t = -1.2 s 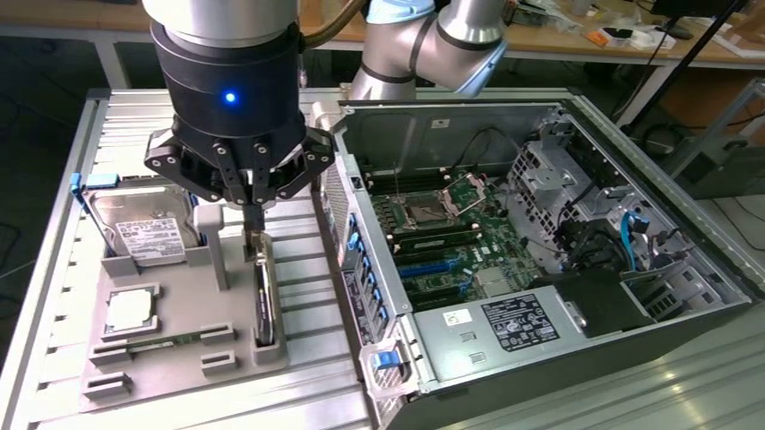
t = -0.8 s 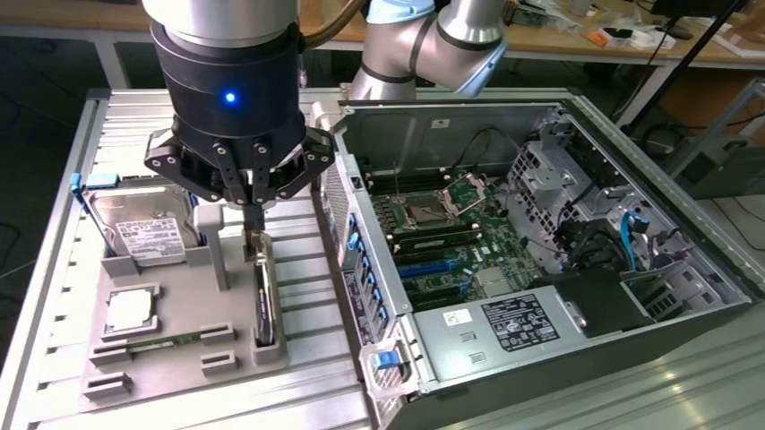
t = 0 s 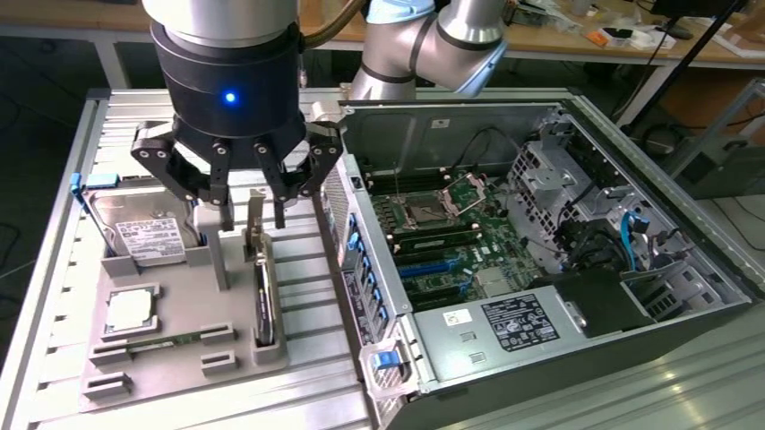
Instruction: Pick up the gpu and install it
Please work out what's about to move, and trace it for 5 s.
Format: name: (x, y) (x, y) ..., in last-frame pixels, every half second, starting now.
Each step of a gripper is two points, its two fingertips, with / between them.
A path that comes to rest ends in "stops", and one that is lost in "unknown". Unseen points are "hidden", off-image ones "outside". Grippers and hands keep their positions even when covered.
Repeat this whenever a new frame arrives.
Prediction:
gripper: (273, 218)/(233, 221) (283, 218)/(223, 222) (283, 221)/(223, 225) (283, 222)/(223, 227) (283, 224)/(224, 228) (283, 225)/(224, 230) (283, 227)/(224, 232) (283, 228)/(225, 233) stops

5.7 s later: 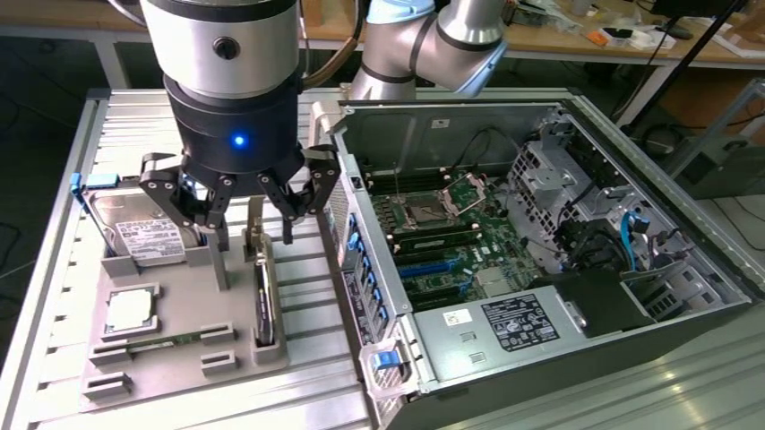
gripper: (283, 235)/(226, 241) (282, 235)/(226, 242) (282, 235)/(226, 242) (282, 236)/(226, 242) (282, 238)/(226, 245) (282, 241)/(227, 248) (283, 244)/(227, 251) (283, 247)/(228, 254) (283, 249)/(229, 257) stops

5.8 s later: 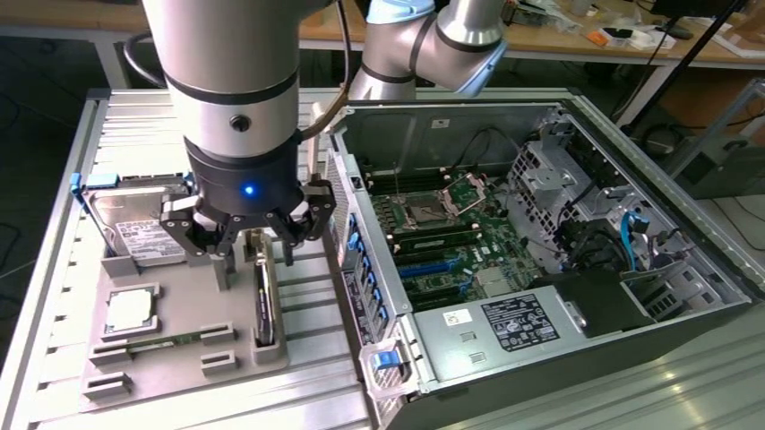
gripper: (284, 258)/(232, 265) (284, 261)/(233, 269) (284, 265)/(234, 272) (284, 267)/(235, 275) (285, 269)/(236, 276) (284, 270)/(236, 278) (284, 272)/(237, 280) (284, 274)/(237, 282) (284, 278)/(238, 285) (284, 281)/(238, 289) (284, 284)/(239, 292)

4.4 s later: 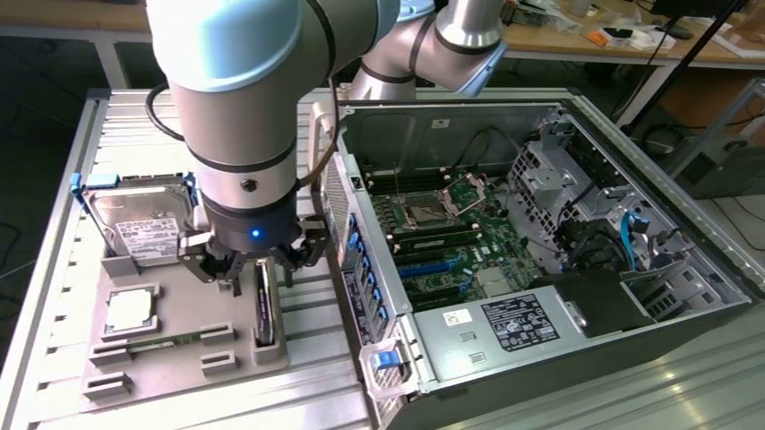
gripper: (284, 280)/(238, 288) (284, 284)/(239, 292) (284, 285)/(239, 293) (283, 285)/(238, 293) (282, 286)/(237, 293) (278, 287)/(242, 293) (273, 289)/(247, 294) stops

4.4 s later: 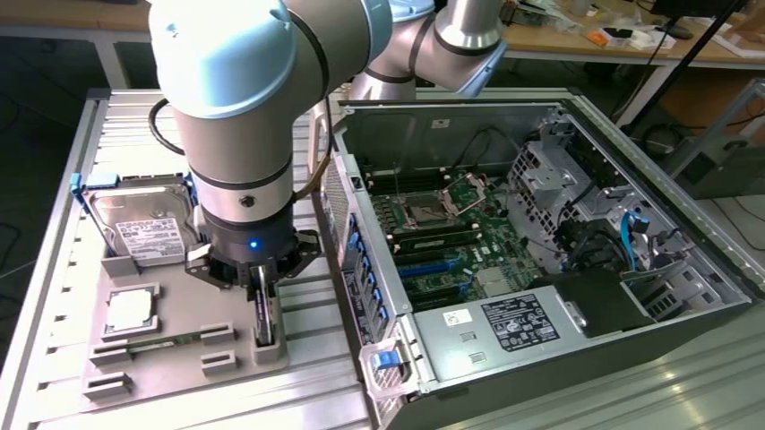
graphics card with metal bracket: (262, 283) (262, 282) (262, 281) (262, 280) (262, 279) (261, 277) (261, 275) (261, 273) (260, 270) stops
gripper: (268, 290)/(253, 293) (268, 290)/(253, 293) (268, 289)/(252, 292) (267, 287)/(252, 289) (267, 284)/(252, 286) (267, 281)/(251, 284) (267, 279)/(251, 282) (267, 277)/(251, 280) (267, 274)/(251, 277) stops

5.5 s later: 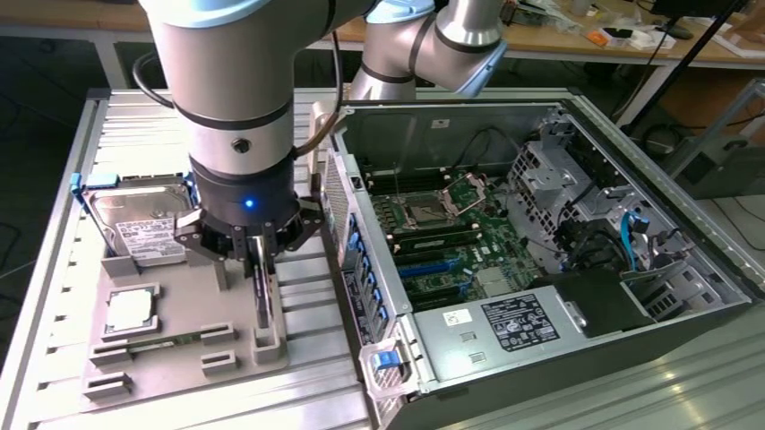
graphics card with metal bracket: (259, 263) (259, 260) (258, 257) (258, 255) (258, 252) (258, 250) (257, 247) (257, 244) (256, 241) stops
gripper: (266, 267)/(250, 269) (266, 264)/(249, 266) (266, 261)/(249, 263) (265, 258)/(249, 260) (265, 255)/(248, 257) (265, 252)/(248, 255) (265, 250)/(247, 252) (265, 247)/(247, 250) (264, 243)/(247, 246) (264, 240)/(246, 243) (264, 237)/(246, 239)

